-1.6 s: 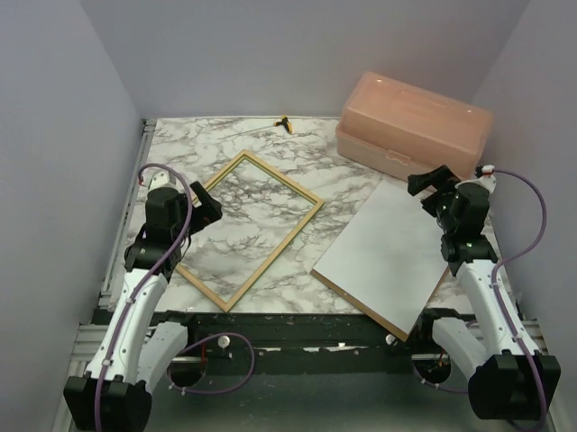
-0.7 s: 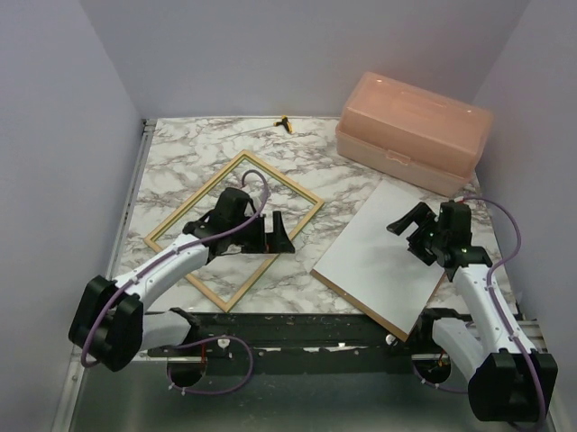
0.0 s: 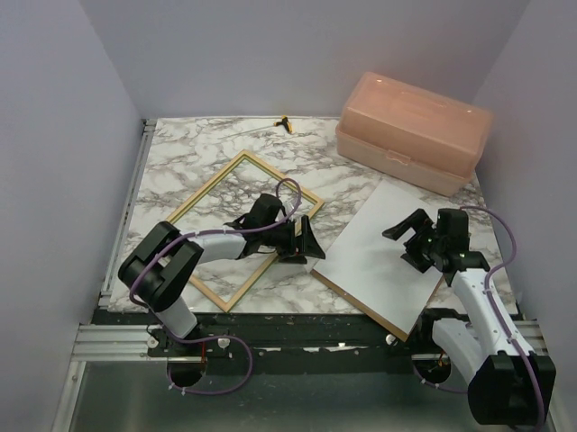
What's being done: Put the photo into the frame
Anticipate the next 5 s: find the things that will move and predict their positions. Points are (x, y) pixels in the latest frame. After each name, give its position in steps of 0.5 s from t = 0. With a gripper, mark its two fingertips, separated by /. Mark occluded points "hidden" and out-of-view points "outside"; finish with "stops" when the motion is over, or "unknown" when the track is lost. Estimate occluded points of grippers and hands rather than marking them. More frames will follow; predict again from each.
white photo sheet: (392, 252) (392, 252) (393, 252) (394, 252) (388, 248) (375, 249) (365, 256) (365, 256) (368, 252) (380, 245) (383, 243)
robot's left gripper: (308, 261)/(325, 255) (313, 268)/(328, 263) (315, 269)/(326, 266) (320, 267)/(323, 266) (320, 263)/(320, 262) (302, 261)/(302, 261) (271, 279)/(291, 278) (272, 281)/(290, 280) (276, 280)/(292, 278) (289, 277)/(301, 274) (298, 274)/(306, 271)
robot's right gripper: (385, 232)/(402, 255) (385, 231)/(401, 254) (384, 231)/(400, 255) (384, 231)/(399, 255) (383, 231)/(398, 254) (374, 232)/(390, 250) (344, 248)/(363, 257) (351, 247)/(371, 254) (356, 240)/(380, 250) (370, 232)/(394, 245) (369, 232)/(393, 244)

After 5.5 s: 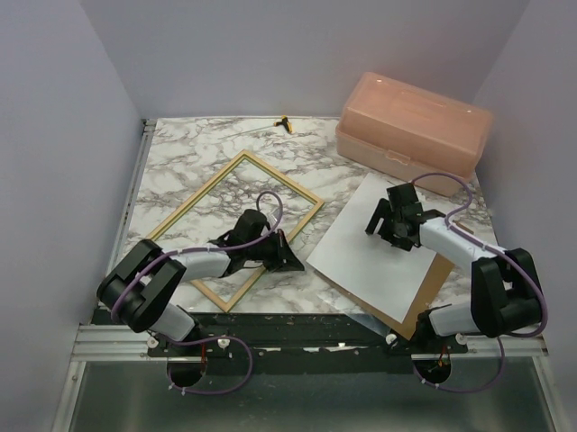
white photo sheet: (383, 243) (371, 236) (372, 242) (369, 242) (369, 242) (367, 243) (360, 239) (358, 237) (354, 233) (350, 230) (350, 230)
clear plastic pane: (366, 256) (353, 241) (326, 220) (309, 202) (325, 205) (321, 243) (308, 246) stops
robot's left gripper: (303, 266)/(304, 266) (287, 243)/(288, 243) (268, 221)/(269, 221) (263, 204)/(263, 204) (270, 203)/(270, 204) (251, 254)/(252, 254) (240, 254)/(240, 253) (225, 263)/(249, 251) (237, 259)/(256, 252) (240, 263)/(258, 256) (242, 262)/(259, 256)
robot's right gripper: (368, 232)/(392, 243) (367, 232)/(391, 243) (367, 229)/(391, 240) (357, 228)/(379, 237) (354, 229)/(374, 241) (354, 244)/(374, 257) (348, 246)/(366, 261) (345, 246)/(362, 262) (342, 240)/(357, 256) (341, 238)/(354, 253) (344, 234)/(352, 247)

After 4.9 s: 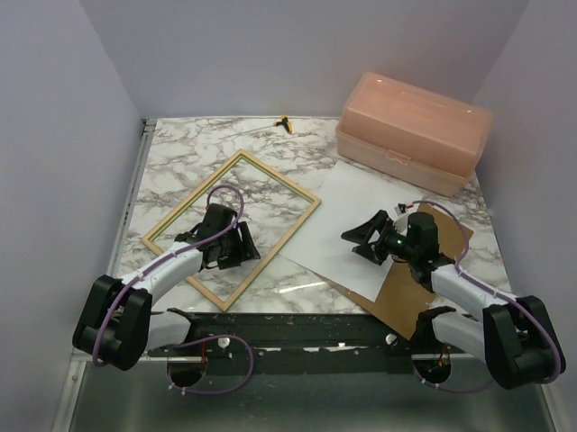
wooden picture frame: (232, 225) (233, 225) (234, 226) (234, 226) (234, 226) (218, 231) (228, 226) (238, 218) (255, 214) (272, 216) (284, 221)
clear plastic pane: (312, 246) (312, 245) (312, 245) (347, 193) (374, 185) (379, 181) (382, 180) (385, 180) (386, 180) stops
robot's left gripper: (241, 262)/(259, 256) (243, 262)/(260, 256) (241, 263)/(263, 257) (240, 266)/(263, 265) (247, 275)/(266, 278) (255, 278)/(256, 278) (274, 257)/(277, 258) (288, 248)/(290, 248) (305, 242)/(308, 241) (325, 243)/(327, 243) (327, 248)/(350, 241)
robot's right gripper: (343, 235)/(353, 248) (342, 238)/(347, 247) (342, 233)/(342, 233) (366, 188)/(366, 188) (387, 182)/(387, 182) (393, 179)/(394, 179) (395, 180)/(395, 180) (397, 181)/(397, 181) (399, 182)/(399, 182) stops

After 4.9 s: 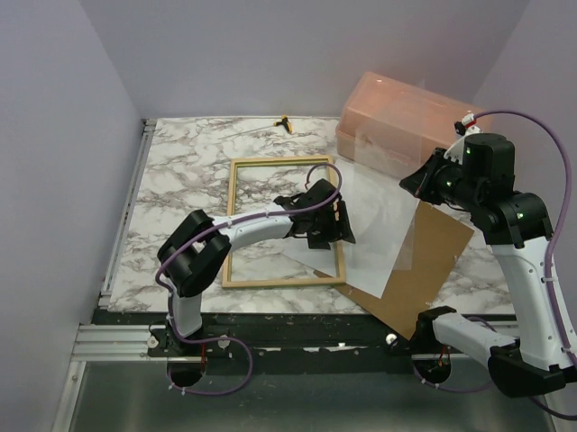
wooden picture frame: (284, 221) (284, 221) (284, 221) (284, 221) (283, 223) (289, 230) (296, 236) (300, 237) stops
clear plastic pane: (389, 180) (389, 180) (377, 182) (363, 186) (350, 190) (343, 194) (337, 197) (333, 202) (327, 207) (317, 214) (310, 219)
robot's left gripper: (331, 247)/(353, 240) (286, 237)/(304, 225) (224, 239)/(246, 226) (217, 257)/(237, 250) (230, 259)/(234, 258) (234, 270)/(238, 269) (242, 275)/(247, 274) (246, 275)/(250, 274) (239, 275)/(262, 273) (234, 269)/(251, 263) (234, 270)/(243, 267)
robot's right gripper: (403, 182)/(403, 182) (402, 183)/(402, 183) (391, 185)/(391, 185) (386, 185)/(386, 185) (374, 178)/(374, 178) (370, 180)/(370, 180) (369, 181)/(369, 181) (366, 185)/(366, 185) (361, 189)/(361, 190) (350, 194)/(350, 194) (342, 198)/(343, 198)

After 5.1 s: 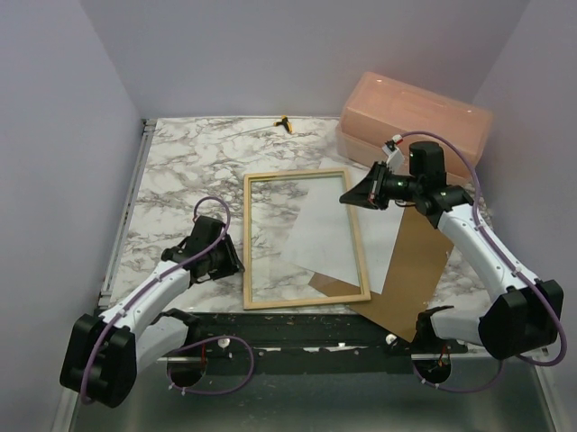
clear plastic pane: (308, 220) (305, 224) (301, 225) (300, 228) stops
robot's right gripper: (342, 199)/(342, 199) (336, 203)/(336, 203) (330, 200)/(330, 200) (328, 205)/(328, 205) (327, 206)/(327, 206) (324, 207)/(324, 207) (325, 210)/(325, 210) (327, 210)/(327, 210) (326, 211)/(326, 211) stops

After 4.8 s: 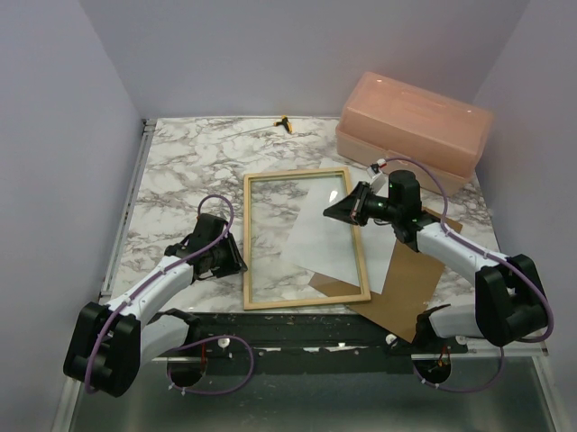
robot's right gripper: (324, 213)/(324, 213) (326, 215)/(326, 215) (325, 213)/(325, 213) (328, 217)/(328, 217) (333, 223)/(333, 223) (332, 225)/(332, 225) (330, 228)/(334, 231) (323, 231)/(336, 236) (324, 233)/(343, 240) (326, 234)/(348, 240) (334, 224)/(360, 230)

